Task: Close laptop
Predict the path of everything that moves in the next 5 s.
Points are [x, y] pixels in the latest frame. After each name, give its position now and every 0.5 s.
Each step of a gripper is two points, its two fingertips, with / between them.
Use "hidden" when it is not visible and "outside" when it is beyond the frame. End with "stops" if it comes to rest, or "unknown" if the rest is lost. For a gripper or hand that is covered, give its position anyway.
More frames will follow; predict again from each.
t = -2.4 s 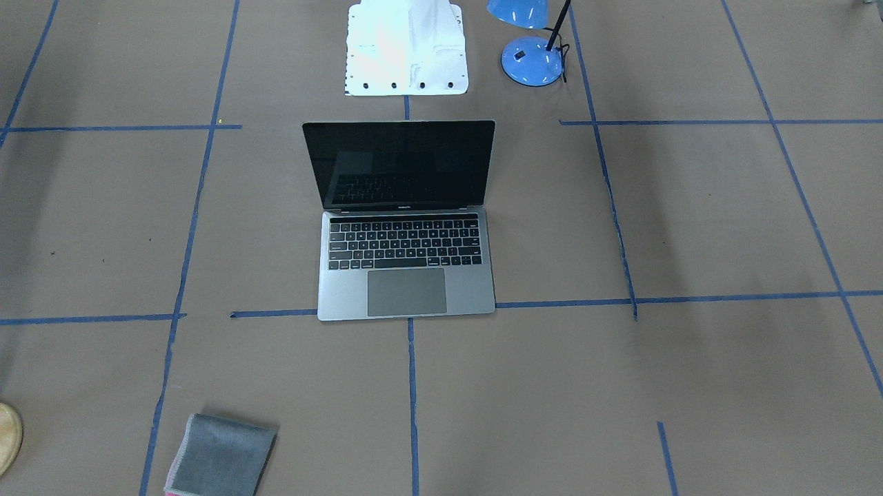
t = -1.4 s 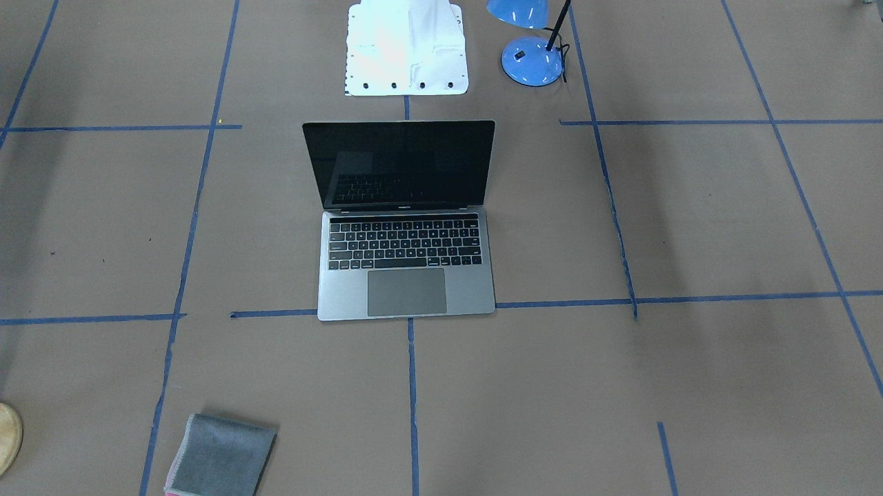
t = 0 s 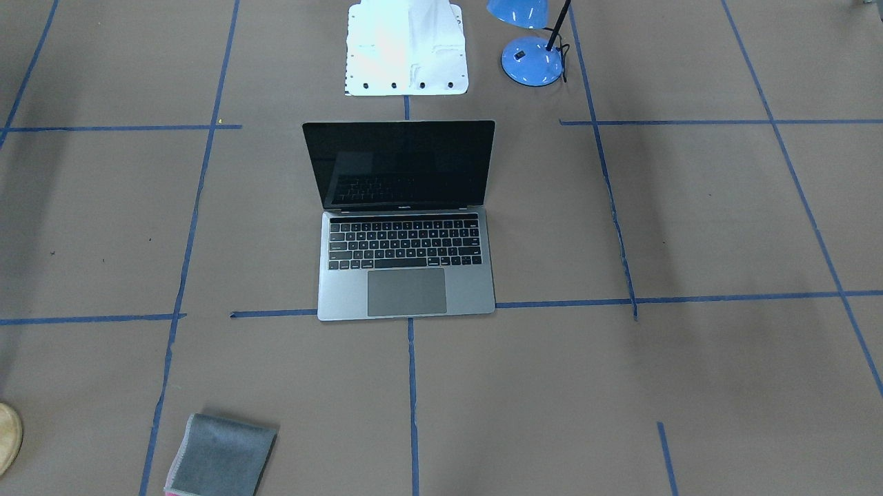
grey laptop: [403, 220] [403, 220] [403, 220] [403, 220] [403, 220] [403, 220] [403, 221] [403, 222] [403, 223] [403, 232] [405, 248]
robot's left gripper: outside outside outside/[880, 141] [763, 127]/[713, 117] [590, 87]/[541, 77] [501, 62]/[468, 54] [451, 60]/[451, 60] [451, 96]/[450, 96] [456, 116]/[455, 116] [465, 138]/[464, 138] [463, 182]/[462, 182]
robot's right gripper: outside outside outside outside [129, 108]/[80, 123] [264, 89]/[231, 99] [315, 85]/[313, 85] [346, 102]/[346, 102] [354, 126]/[354, 126] [353, 158]/[353, 158] [344, 189]/[344, 189]

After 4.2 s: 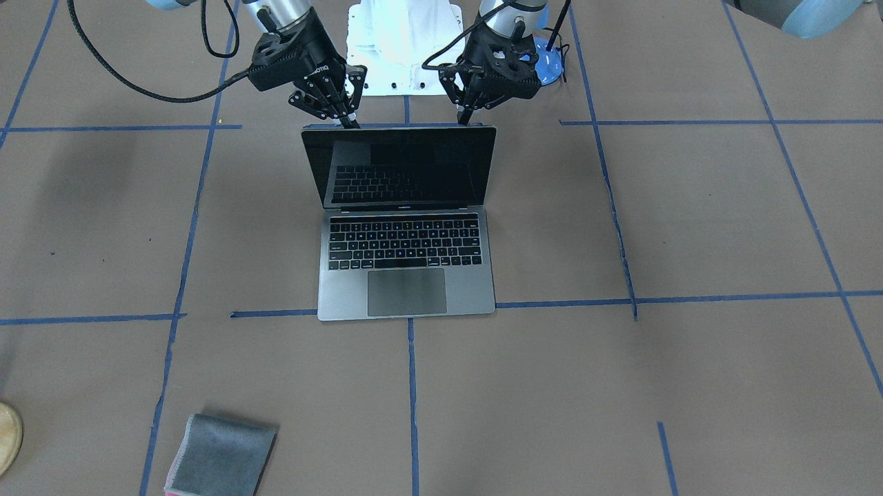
grey laptop: [403, 223] [404, 239] [405, 254] [406, 262] stops
robot's left gripper: [460, 124]/[460, 124] [461, 153]/[460, 153] [469, 199]/[469, 199] [473, 228]/[472, 228] [470, 253]/[470, 253] [467, 279]/[466, 279] [469, 299]/[468, 299] [472, 305]/[471, 305] [495, 296]/[463, 299] [599, 259]/[545, 263] [780, 220]/[720, 217]
robot's right gripper: [354, 137]/[354, 137] [347, 171]/[347, 171] [344, 200]/[344, 200] [355, 235]/[355, 235] [365, 260]/[365, 260] [361, 292]/[361, 292] [351, 302]/[351, 302] [342, 306]/[342, 306] [320, 299]/[302, 298] [224, 255]/[161, 259] [42, 212]/outside

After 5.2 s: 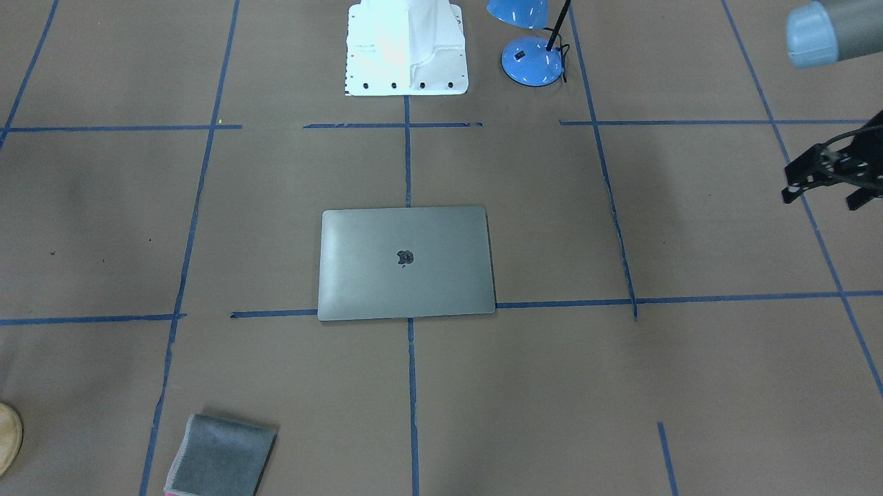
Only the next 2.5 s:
robot's left gripper: [846, 207]/[785, 201] outside outside outside stops

